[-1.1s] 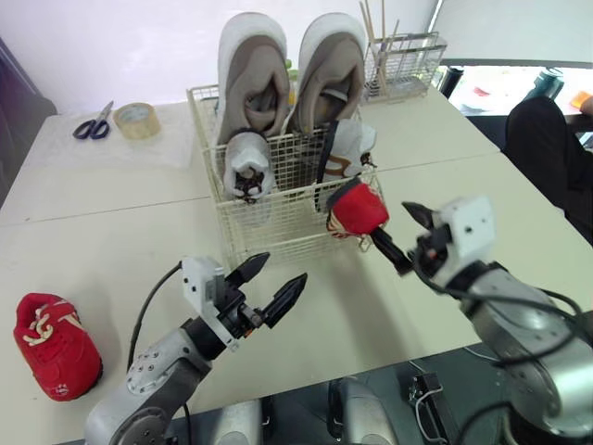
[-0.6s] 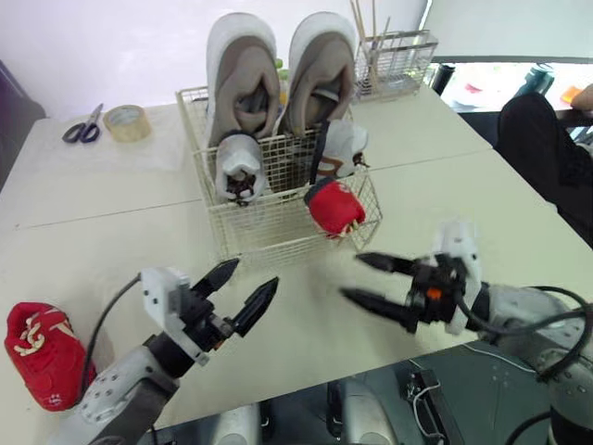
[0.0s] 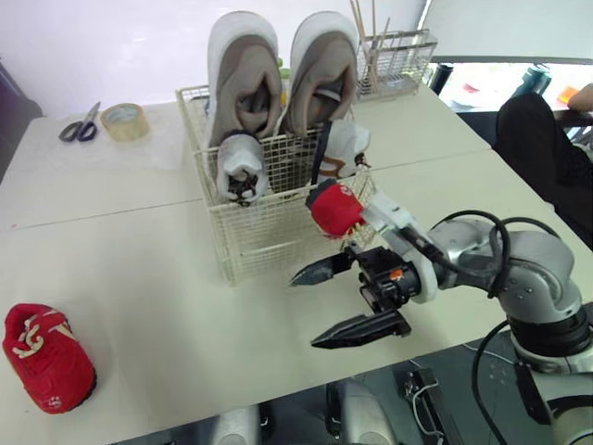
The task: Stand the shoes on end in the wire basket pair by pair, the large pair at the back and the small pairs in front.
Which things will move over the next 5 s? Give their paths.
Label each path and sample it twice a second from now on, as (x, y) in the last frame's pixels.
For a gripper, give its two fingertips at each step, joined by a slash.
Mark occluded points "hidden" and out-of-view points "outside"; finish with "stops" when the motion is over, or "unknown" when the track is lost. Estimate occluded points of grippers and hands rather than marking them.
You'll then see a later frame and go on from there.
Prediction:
small red shoe with cream laces: (49, 357) (35, 373) (40, 368) (47, 353) (95, 293) (199, 174) (244, 171) (264, 200) (251, 220) (244, 225) (244, 225)
left gripper: outside outside (37, 345)/(44, 354) (38, 337)/(45, 346) (77, 284)/(87, 293) (170, 171)/(186, 183) (213, 170)/(230, 186) (233, 201)/(249, 220) (217, 228)/(240, 249) (166, 277)/(204, 289) (117, 321)/(157, 326)
right gripper: (290, 283)/(310, 344) (304, 309)/(326, 372) (323, 312)/(349, 378) (333, 307)/(358, 372) (341, 293)/(359, 351) (356, 275)/(364, 320) (367, 266)/(370, 302) (376, 265)/(376, 296) (368, 268)/(368, 299) (370, 277)/(368, 305) (384, 283)/(379, 305)

